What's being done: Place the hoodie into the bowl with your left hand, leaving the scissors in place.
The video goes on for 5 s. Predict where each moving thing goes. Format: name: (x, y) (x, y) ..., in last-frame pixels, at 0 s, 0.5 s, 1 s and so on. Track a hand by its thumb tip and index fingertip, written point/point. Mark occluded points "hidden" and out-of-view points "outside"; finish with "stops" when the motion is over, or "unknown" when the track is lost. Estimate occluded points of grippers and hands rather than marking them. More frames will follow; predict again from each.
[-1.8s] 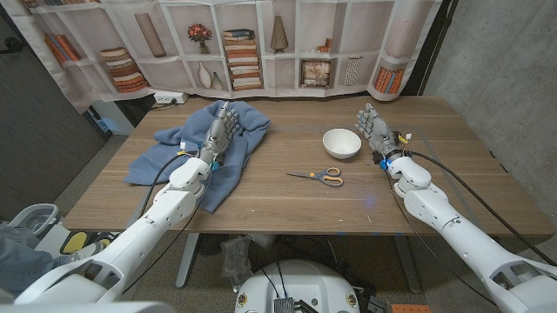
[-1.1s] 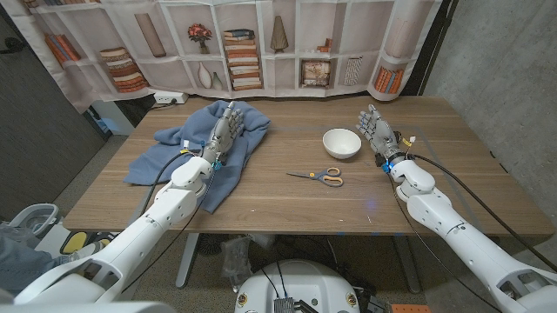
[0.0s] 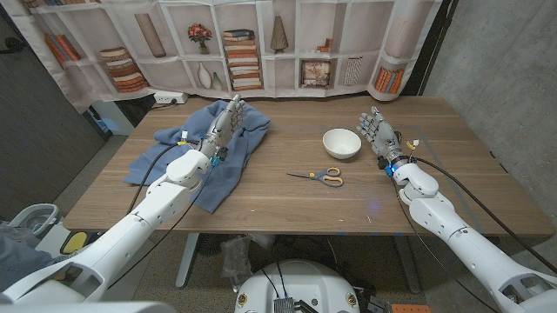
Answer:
left robot hand: (238, 96)/(244, 103) (238, 93)/(243, 99) (237, 90)/(240, 97) (230, 90)/(233, 96) (226, 89)/(228, 93) (225, 85)/(225, 90) (221, 81)/(219, 83) (216, 78)/(213, 77) (212, 77)/(208, 77) (208, 78)/(202, 77) (204, 78)/(196, 76)

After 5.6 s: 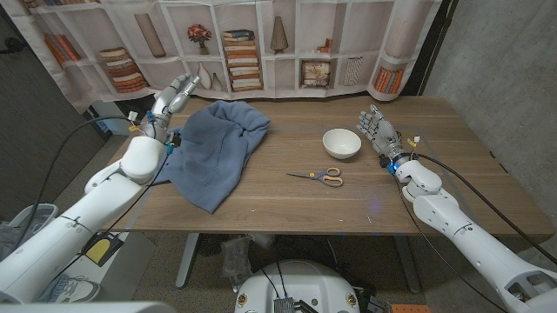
left robot hand: (198, 78)/(188, 75) (198, 80)/(184, 74) (199, 82)/(181, 74) (201, 85)/(181, 75) (205, 91)/(180, 75) (207, 96)/(179, 76) (209, 98)/(178, 77) (210, 100)/(178, 79) (211, 103)/(178, 81) (213, 104)/(182, 83) (218, 108)/(187, 87)

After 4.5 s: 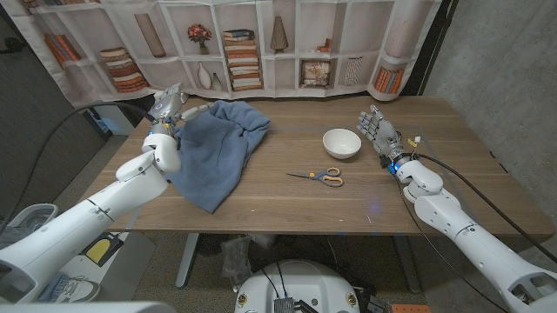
left robot hand: (213, 104)/(182, 83) (218, 108)/(187, 87) (222, 111)/(192, 91) (225, 115)/(197, 96) (228, 119)/(201, 101) (232, 124)/(206, 107) (233, 128)/(209, 112) (232, 132)/(210, 115) (230, 135)/(211, 117) (228, 139)/(212, 119) (222, 139)/(211, 122)

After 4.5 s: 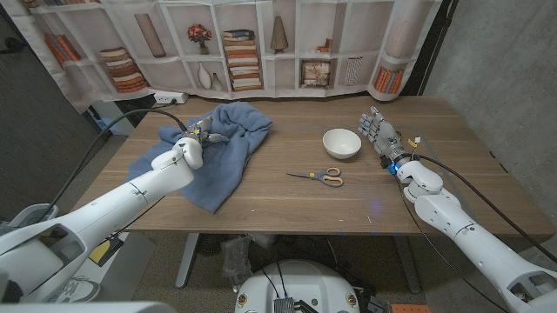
blue hoodie: (208, 152) (208, 153) (207, 153) (207, 154) (206, 155) (206, 154) (206, 152) (207, 150) (208, 145) (209, 142) (210, 139)
left robot hand: (228, 139)/(212, 119) (222, 139)/(211, 122) (217, 139)/(210, 125) (212, 139)/(208, 127) (210, 138)/(206, 126) (209, 135)/(205, 123) (208, 130)/(203, 119) (208, 124)/(203, 114) (209, 118)/(203, 108) (207, 112)/(201, 103) (205, 107)/(200, 98)

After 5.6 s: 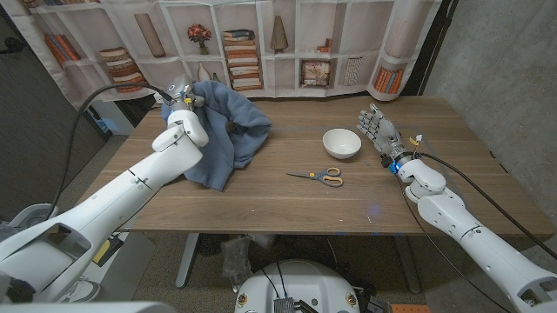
blue hoodie: (211, 135) (211, 130) (211, 125) (211, 119) (213, 113) (217, 106) (223, 101) (228, 96) (231, 94) (236, 90) (244, 85)
left robot hand: (204, 102)/(198, 92) (203, 95)/(198, 86) (201, 85)/(196, 77) (200, 77)/(194, 68) (199, 66)/(194, 56) (202, 55)/(196, 45) (207, 48)/(201, 36) (212, 43)/(206, 28) (218, 39)/(213, 22) (224, 34)/(219, 15) (233, 27)/(227, 10)
right robot hand: (372, 104)/(362, 111) (373, 103)/(363, 110) (375, 101)/(364, 108) (377, 100)/(366, 106) (380, 100)/(368, 106) (383, 101)/(371, 107) (385, 101)/(373, 107) (386, 102)/(374, 108) (387, 103)/(375, 109) (388, 103)/(376, 109) (391, 103)/(379, 109)

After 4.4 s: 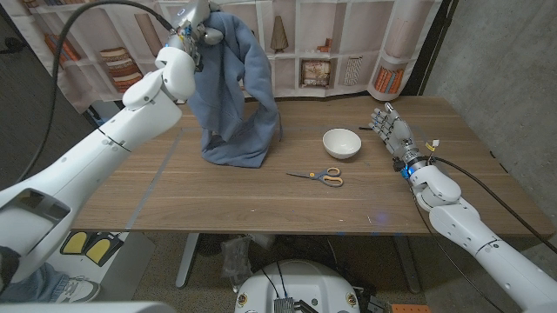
blue hoodie: (234, 91) (243, 86) (251, 81) (259, 76) (267, 74) (275, 72) (282, 71) (293, 71) (302, 69) (312, 68) (320, 70)
left robot hand: (222, 36)/(218, 17) (231, 28)/(226, 11) (240, 21)/(234, 6) (250, 13)/(242, 0) (259, 10)/(251, 0) (267, 8)/(259, 0) (277, 6)/(269, 0) (289, 5)/(281, 0) (301, 3)/(293, 0) (314, 0)/(306, 0) (326, 3)/(318, 0)
right robot hand: (387, 103)/(375, 110) (391, 103)/(378, 109) (394, 103)/(381, 108) (398, 103)/(384, 107) (401, 103)/(386, 107) (404, 104)/(389, 108) (405, 104)/(390, 109) (406, 106)/(391, 109) (408, 106)/(393, 110) (410, 106)/(396, 110) (413, 108)/(399, 112)

